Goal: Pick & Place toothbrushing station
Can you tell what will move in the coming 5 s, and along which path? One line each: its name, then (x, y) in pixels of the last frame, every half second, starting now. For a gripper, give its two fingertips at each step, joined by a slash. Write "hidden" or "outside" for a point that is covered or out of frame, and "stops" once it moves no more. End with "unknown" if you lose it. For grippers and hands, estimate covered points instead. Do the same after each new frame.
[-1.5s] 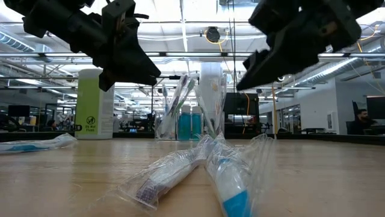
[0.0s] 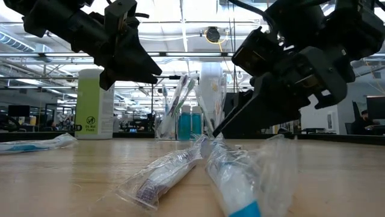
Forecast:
wrapped blue and white toothbrush: (235, 178) (235, 179) (235, 179) (236, 180) (244, 180) (242, 178) (241, 180) (265, 178) (271, 165) (221, 112) (206, 82)
wrapped purple and white toothbrush: (166, 173) (166, 173) (166, 173) (166, 173) (163, 173) (162, 173) (161, 173) (156, 174) stops
robot's left gripper: (157, 80)/(161, 72) (157, 80)/(161, 72) (157, 80)/(161, 72) (157, 80)/(161, 71) (157, 79)/(161, 71) (157, 79)/(161, 71) (157, 79)/(161, 71) (157, 79)/(161, 71) (157, 79)/(161, 71) (161, 72)/(165, 63) (169, 56)/(171, 46)
robot's right gripper: (224, 135)/(217, 137) (226, 140)/(224, 140) (226, 139)/(225, 140) (228, 139)/(220, 140) (225, 146)/(214, 148) (217, 132)/(206, 137) (205, 140)/(197, 141) (205, 156)/(201, 156) (198, 137)/(198, 137) (194, 62)/(194, 62) (199, 28)/(199, 28)

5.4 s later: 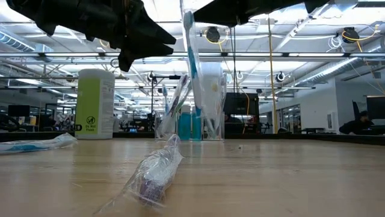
wrapped blue and white toothbrush: (195, 72) (192, 41) (199, 33) (195, 34) (191, 39) (191, 41) (192, 39) (194, 24) (196, 9) (206, 11) (218, 9)
robot's left gripper: (173, 49)/(175, 40) (178, 34)/(179, 24) (180, 40)/(184, 22) (205, 35)/(210, 21) (206, 31)/(208, 25) (207, 28)/(207, 27) (206, 28)/(207, 27) outside outside outside outside
robot's right gripper: (193, 20)/(193, 20) (196, 3)/(196, 3) outside outside (196, 4)/(196, 4) (196, 5)/(196, 5) outside outside/(216, 3) outside/(214, 7) (220, 4)/(217, 13) (217, 11)/(214, 19)

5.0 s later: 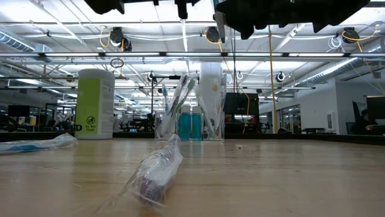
wrapped blue and white toothbrush: (218, 9) (218, 9) (218, 10) (217, 10) (217, 11) (214, 20) (210, 39) (206, 59) (203, 75) (204, 83) (209, 84)
robot's left gripper: outside outside outside outside outside (208, 4)/outside (200, 22)/(202, 18) (198, 20)/(200, 16) stops
robot's right gripper: (217, 11)/(214, 19) (215, 10)/(213, 16) (214, 6)/(213, 9) (213, 8)/(213, 8) (213, 10)/(213, 10) (212, 17)/(212, 18) (213, 32)/(213, 33) (207, 63)/(207, 63) (202, 81)/(203, 81) (206, 88)/(206, 88) (210, 89)/(210, 89)

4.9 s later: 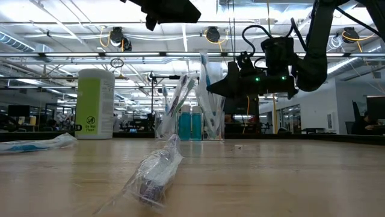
wrapped blue and white toothbrush: (209, 84) (208, 85) (208, 88) (208, 92) (207, 95) (207, 98) (205, 102) (204, 105) stops
robot's left gripper: (198, 19)/(200, 15) (198, 19)/(200, 15) (198, 19)/(200, 15) (198, 19)/(200, 15) (198, 19)/(200, 14) (198, 18)/(200, 14) (198, 18)/(200, 14) (198, 19)/(200, 14) (197, 20)/(200, 16) (190, 32)/(193, 28) (175, 36)/(178, 32)
robot's right gripper: (210, 89)/(210, 89) (210, 92)/(210, 92) (210, 94)/(210, 94) (210, 97)/(210, 97) (209, 99)/(209, 99) (209, 104)/(210, 105) (208, 102)/(211, 104) (210, 102)/(213, 104) (209, 93)/(210, 94) (211, 78)/(212, 79) (222, 69)/(221, 72)

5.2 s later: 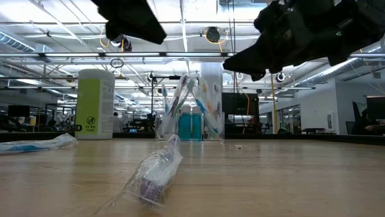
wrapped blue and white toothbrush: (31, 145) (31, 145) (31, 145) (31, 145) (31, 145) (32, 145) (34, 143) (60, 118) (86, 92) (117, 71) (144, 65)
robot's left gripper: (163, 41)/(166, 36) (115, 60)/(117, 55) (66, 92)/(72, 88) (35, 123)/(49, 121) (44, 135)/(58, 135) (44, 148)/(58, 149) (52, 147)/(53, 147) (83, 130)/(84, 130) (124, 95)/(124, 95) (143, 55)/(143, 55) (165, 50)/(165, 50)
robot's right gripper: (225, 66)/(224, 68) (250, 43)/(245, 48) (257, 40)/(252, 45) (257, 40)/(252, 45) (257, 41)/(252, 46) (257, 41)/(252, 46) (257, 47)/(252, 52) stops

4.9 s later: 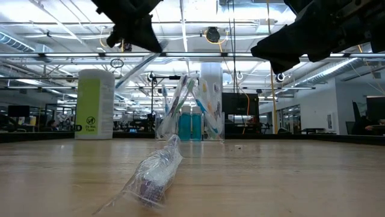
wrapped blue and white toothbrush: (140, 66) (160, 61) (168, 70) (167, 78) (170, 83) (165, 92) (162, 100) (163, 110) stops
robot's left gripper: (161, 52)/(161, 52) (174, 45)/(174, 45) (177, 48)/(177, 48) (175, 61)/(176, 61) (179, 67)/(179, 67) (172, 70)/(173, 70) (168, 80)/(168, 79) (169, 96)/(170, 96) (169, 100)/(171, 99) (168, 87)/(172, 85) (159, 85)/(162, 84)
robot's right gripper: (257, 50)/(252, 55) (258, 55)/(254, 59) (259, 58)/(254, 61) (254, 60)/(250, 63) (255, 65)/(251, 68) stops

